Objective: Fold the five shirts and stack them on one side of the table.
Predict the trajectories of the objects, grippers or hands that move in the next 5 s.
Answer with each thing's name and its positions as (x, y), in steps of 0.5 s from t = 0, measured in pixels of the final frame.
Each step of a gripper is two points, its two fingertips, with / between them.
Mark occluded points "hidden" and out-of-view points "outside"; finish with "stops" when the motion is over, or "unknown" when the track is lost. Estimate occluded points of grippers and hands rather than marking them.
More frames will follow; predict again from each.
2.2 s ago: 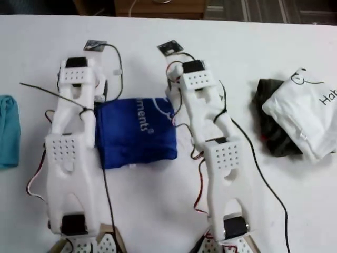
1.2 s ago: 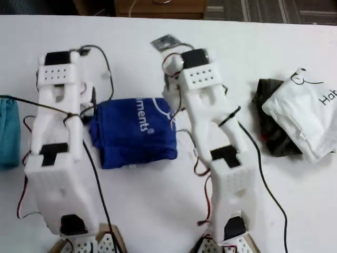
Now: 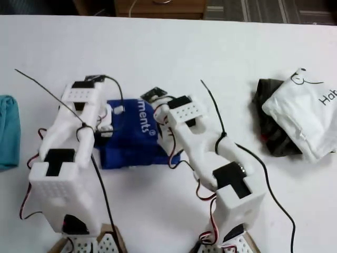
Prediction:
blue shirt with white lettering: (134, 133) (134, 133) (134, 133) (134, 133) (134, 133) (135, 133) (151, 122) (177, 104) (206, 91) (246, 98) (286, 106)
right gripper: (171, 153)/(176, 151) (169, 142)/(178, 138) (167, 131)/(179, 126) (165, 120)/(181, 113) (155, 121)/(172, 114) (153, 121)/(164, 117) (170, 110)/(175, 108) (195, 91)/(201, 89) (224, 80)/(230, 79) (268, 102)/(271, 103) (311, 123)/(312, 126)

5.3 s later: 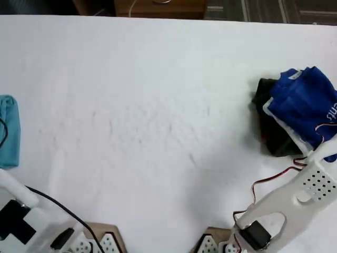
teal shirt: (8, 132) (8, 132) (8, 132) (8, 132) (8, 131) (10, 131) (10, 131) (10, 131) (10, 133) (35, 128) (130, 116)
left gripper: outside outside outside outside outside outside outside outside outside (32, 101)/(37, 100) (102, 68)/(107, 73)
right gripper: (336, 136)/(336, 140) (336, 138)/(336, 146) outside outside (324, 117)/(334, 125) (326, 120)/(335, 128) (310, 134)/(320, 140) (304, 142)/(314, 148) stops

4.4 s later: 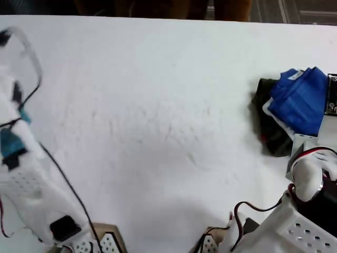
teal shirt: (11, 134) (134, 104) (112, 161) (104, 161) (104, 161) (104, 161) (104, 161) (103, 160) (122, 147) (128, 143) (128, 143)
left gripper: (14, 110)/(19, 108) (105, 66)/(111, 72) (87, 76)/(93, 79) (53, 92)/(75, 99) (0, 155)/(8, 158) outside outside outside outside outside outside
right gripper: (304, 142)/(314, 148) (304, 142)/(314, 148) (304, 142)/(314, 148) (292, 143)/(303, 149) (224, 124)/(237, 119) (171, 155)/(184, 145) (123, 184)/(133, 171) (124, 173)/(129, 167) (168, 124)/(173, 121) (194, 105)/(207, 99) (154, 170)/(168, 157)

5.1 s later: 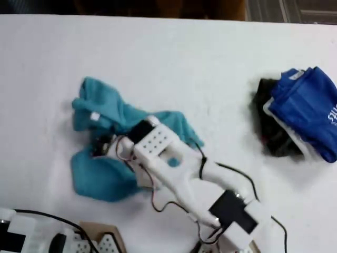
teal shirt: (128, 143) (128, 143) (128, 143) (130, 141) (142, 134) (142, 135) (142, 135) (142, 135) (141, 134) (141, 131) (144, 131)
left gripper: outside outside outside outside outside (20, 145)/(43, 148) (83, 112)/(104, 123) (88, 110)/(106, 121) (91, 108)/(94, 110) (85, 81)/(89, 83) (55, 86)/(59, 89)
right gripper: (143, 186)/(156, 172) (137, 200)/(148, 188) (150, 158)/(155, 154) (185, 105)/(190, 102) (238, 92)/(243, 90) (235, 99)/(239, 97) (229, 103)/(233, 101) (216, 103)/(221, 101) (212, 103)/(217, 101) (218, 91)/(223, 89) (250, 91)/(256, 90)

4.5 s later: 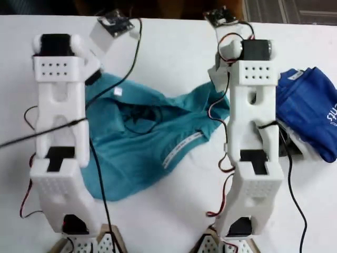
teal shirt: (141, 131) (144, 131) (147, 132) (152, 133) (164, 136) (176, 138) (168, 136) (159, 134) (151, 132) (146, 129) (145, 131)
left gripper: (85, 81)/(89, 83) (55, 86)/(59, 89) (24, 91)/(29, 94) (4, 95)/(9, 98) (23, 91)/(29, 93) (42, 86)/(48, 88) (49, 85)/(55, 87) (56, 84)/(62, 86) (60, 80)/(65, 82) (58, 75)/(63, 77) (60, 81)/(65, 82)
right gripper: (218, 91)/(223, 89) (250, 91)/(256, 90) (283, 91)/(289, 91) (310, 90)/(317, 92) (319, 87)/(325, 89) (327, 83)/(333, 85) (291, 76)/(297, 77) (255, 70)/(260, 68) (223, 61)/(228, 58) (200, 52)/(206, 49) (196, 63)/(201, 61)

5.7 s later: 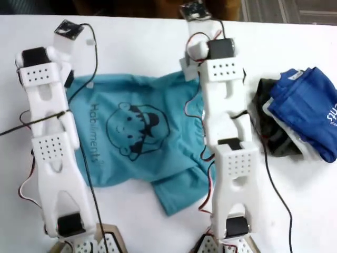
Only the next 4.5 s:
teal shirt: (143, 134) (143, 142) (143, 149) (145, 155) stops
left gripper: (63, 89)/(67, 90) (60, 108)/(64, 110) (55, 129)/(59, 131) (46, 151)/(50, 154) (45, 152)/(48, 155) (53, 167)/(57, 170) (51, 169)/(66, 185) (57, 147)/(76, 159) (64, 125)/(86, 133) (70, 128)/(90, 135)
right gripper: (190, 79)/(195, 77) (196, 95)/(201, 93) (202, 116)/(207, 113) (207, 151)/(211, 147) (194, 188)/(199, 184) (196, 194)/(202, 190) (197, 199)/(211, 187) (206, 169)/(220, 158) (214, 138)/(229, 130) (203, 117)/(220, 110)

